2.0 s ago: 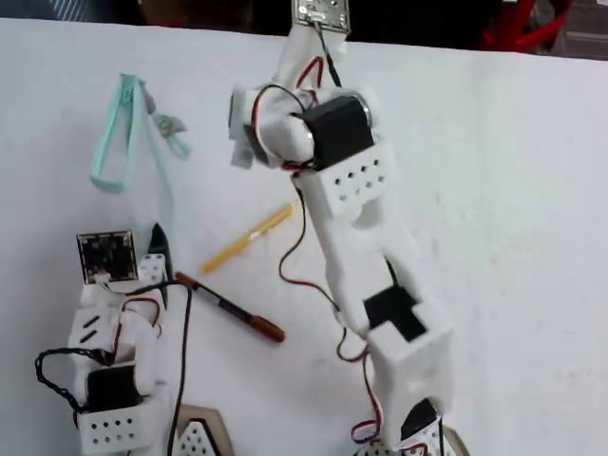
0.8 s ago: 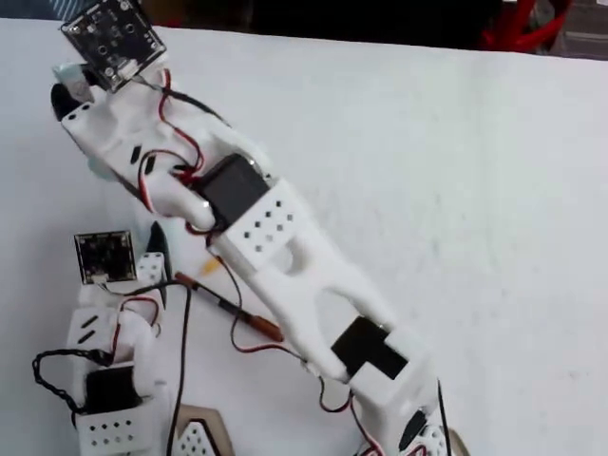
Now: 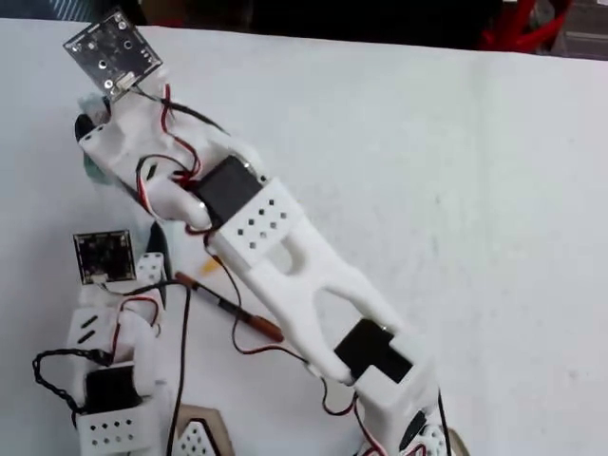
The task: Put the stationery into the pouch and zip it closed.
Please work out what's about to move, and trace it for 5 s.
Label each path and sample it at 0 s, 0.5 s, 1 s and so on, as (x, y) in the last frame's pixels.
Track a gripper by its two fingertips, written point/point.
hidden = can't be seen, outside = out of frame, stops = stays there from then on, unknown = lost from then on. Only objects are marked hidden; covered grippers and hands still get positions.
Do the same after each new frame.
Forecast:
small white and teal eraser: (95, 110) (114, 134) hidden hidden hidden hidden hidden hidden hidden hidden hidden
left gripper: (116, 231)/(156, 221) (116, 231)/(157, 221) (116, 231)/(157, 221) (115, 230)/(156, 220) (107, 231)/(150, 217) (103, 233)/(145, 217) stops
right gripper: (81, 116)/(106, 98) (102, 142)/(126, 123) (111, 148)/(148, 118) (146, 119)/(195, 89) (266, 138)/(311, 123) (292, 188)/(329, 180) (269, 220)/(304, 210) (272, 220)/(305, 220) (280, 216)/(310, 222) (272, 201)/(299, 212) (280, 197)/(302, 211)

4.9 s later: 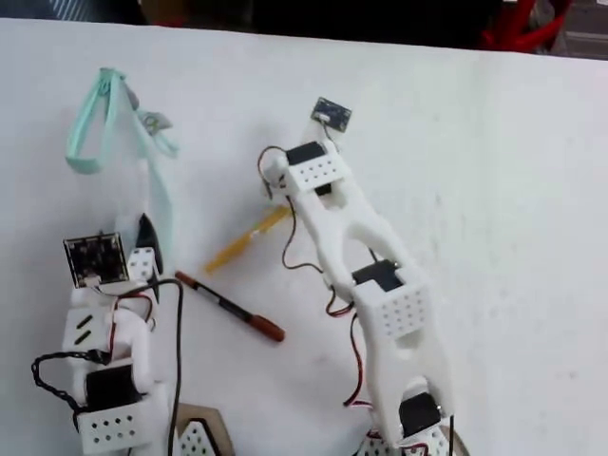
translucent pouch with mint zipper: (123, 166) (123, 166) (144, 163) (172, 166) (188, 171) (188, 171) (187, 172) (184, 175) (181, 179) (154, 185) (149, 187)
yellow pen: (252, 236) (252, 243) (286, 200) (297, 136) (312, 81) (283, 96) (233, 140) (178, 192) (170, 207) (143, 204) (133, 205)
left gripper: (101, 230)/(143, 213) (101, 230)/(143, 213) (121, 225)/(162, 215) (144, 223)/(181, 221) (157, 223)/(190, 225) (157, 223)/(190, 225) (156, 224)/(191, 226) (153, 226)/(190, 228) (150, 227)/(190, 227) (130, 230)/(182, 221) (112, 213)/(168, 203)
right gripper: (279, 197)/(303, 211) (284, 200)/(296, 211) (318, 159)/(331, 168) (341, 88)/(356, 99) (382, 22)/(399, 38) (340, 39)/(355, 53) (270, 88)/(286, 96) (184, 151)/(207, 143) (192, 162)/(242, 136) (235, 137)/(289, 119) (246, 166)/(295, 152)

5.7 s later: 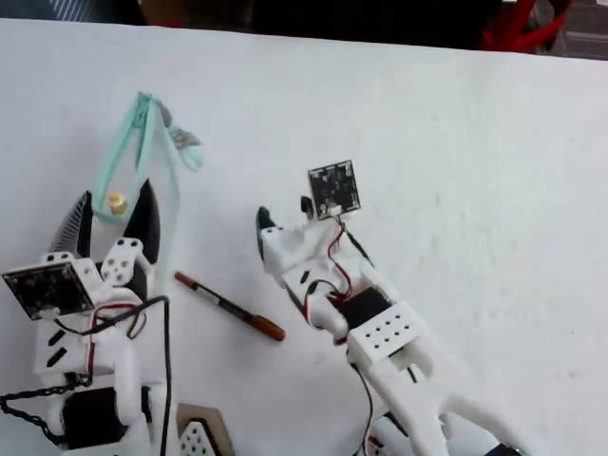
translucent pouch with mint zipper: (142, 191) (152, 187) (175, 181) (182, 183) (185, 184) stops
yellow pen: (119, 205) (136, 191) (177, 174) (188, 176) (191, 176) (190, 176) (190, 176) (190, 172) (194, 152) (200, 135) (191, 146)
left gripper: (88, 191)/(148, 178) (102, 191)/(160, 181) (139, 201)/(195, 199) (151, 200)/(203, 201) (155, 201)/(206, 204) stops
right gripper: (262, 207)/(304, 198) (267, 200)/(309, 192) (275, 189)/(317, 181) (286, 181)/(316, 166) (191, 147)/(235, 129) (190, 149)/(233, 135) (190, 150)/(229, 140) (192, 143)/(218, 137) (204, 108)/(220, 106) (207, 88)/(223, 84) (181, 137)/(195, 125)

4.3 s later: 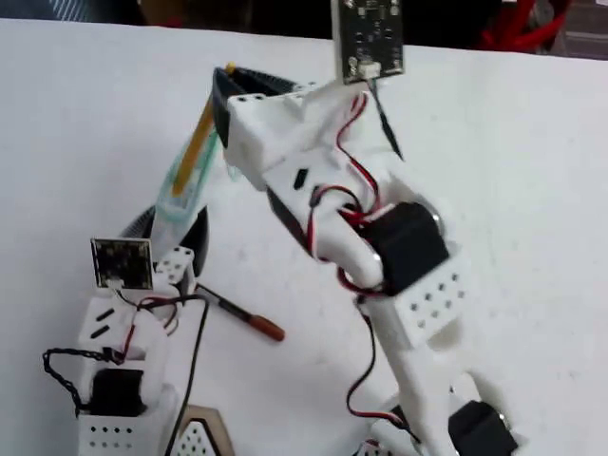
translucent pouch with mint zipper: (186, 180) (188, 181) (188, 181) (181, 179) (153, 180) (126, 182) (125, 182) (126, 183) (126, 183) (130, 186) (149, 199)
yellow pen: (203, 130) (194, 142) (193, 163) (193, 183) hidden (123, 204) (123, 205) (123, 205) (123, 205) (126, 209) (141, 226)
red and black marker: (230, 307) (230, 307) (230, 307) (230, 307) (230, 307) (230, 307) (230, 307) (230, 307) (231, 304) (242, 281) (273, 233)
left gripper: (156, 204)/(206, 205) (156, 204)/(207, 206) (156, 204)/(207, 206) (146, 207)/(199, 205) (113, 216)/(169, 198) (84, 224)/(142, 192) (84, 226)/(143, 194) (84, 226)/(144, 194) (85, 226)/(146, 194) (89, 227)/(151, 196) (104, 230)/(173, 206)
right gripper: (218, 68)/(235, 67) (191, 117)/(206, 109) (183, 146)/(205, 127) (203, 138)/(244, 110) (237, 145)/(285, 127) (246, 236)/(281, 222) (248, 313)/(271, 293) (261, 333)/(278, 313) (263, 331)/(274, 317) (266, 309)/(277, 298) (288, 269)/(301, 260)

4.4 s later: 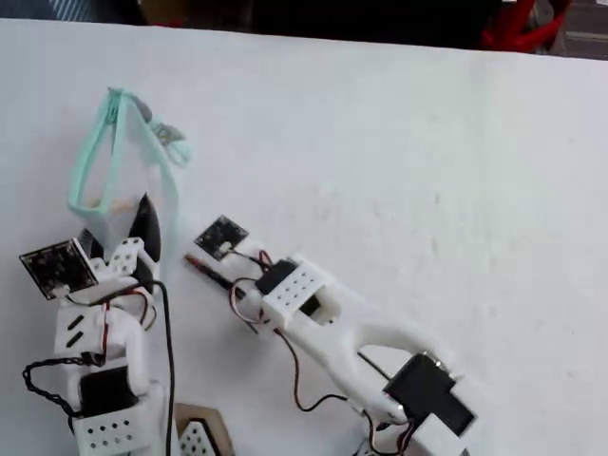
translucent pouch with mint zipper: (126, 183) (145, 196) (164, 209) (183, 222) (174, 222) (179, 218) (205, 212) (215, 210) stops
yellow pen: (123, 205) (138, 222) (152, 239) (166, 256) (160, 253) (165, 245) (191, 238) (201, 237) stops
red and black marker: (236, 291) (267, 243) (298, 194) (329, 146) (323, 142) (305, 110) (246, 85) (193, 102) (178, 115) (179, 120) (179, 125)
left gripper: (85, 226)/(146, 194) (101, 229)/(168, 204) (116, 232)/(191, 214) (131, 236)/(213, 224) (123, 242)/(204, 227) (134, 244)/(214, 232) (166, 238)/(243, 236) (175, 236)/(248, 241) stops
right gripper: (261, 317)/(272, 305) (284, 277)/(296, 268) (306, 237)/(321, 231) (329, 198)/(346, 194) (324, 193)/(342, 190) (306, 170)/(326, 165) (252, 153)/(273, 145) (205, 171)/(226, 162) (193, 181)/(212, 172) (196, 183)/(213, 172) (198, 185)/(214, 173)

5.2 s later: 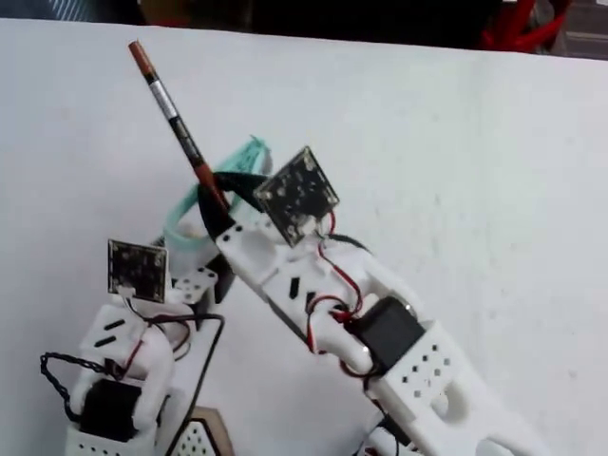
translucent pouch with mint zipper: (218, 213) (224, 214) (230, 215) (231, 215) (229, 215) (225, 213) (219, 209) (212, 204) (204, 206) (198, 212) (202, 214)
yellow pen: (199, 236) (207, 242) (214, 248) (215, 247) (214, 246) (211, 243) (209, 243) hidden hidden hidden hidden
red and black marker: (180, 127) (251, 167) (323, 206) (234, 160) (238, 162) (271, 167) (260, 170) (230, 188) (210, 188) (201, 199) (211, 204)
left gripper: (171, 235)/(243, 242) (178, 239)/(252, 247) (185, 244)/(261, 251) (186, 244)/(261, 252) (184, 243)/(258, 250) (182, 242)/(257, 249) (177, 240)/(252, 246) (170, 238)/(246, 243) (165, 241)/(245, 246) (160, 246)/(244, 253) (159, 246)/(243, 250)
right gripper: (199, 185)/(215, 173) (255, 187)/(271, 175) (311, 188)/(327, 177) (227, 182)/(242, 169) (233, 190)/(248, 177) (232, 186)/(253, 165) (224, 181)/(246, 161) (229, 156)/(266, 130) (239, 117)/(283, 90) (204, 135)/(238, 109) (215, 150)/(243, 129)

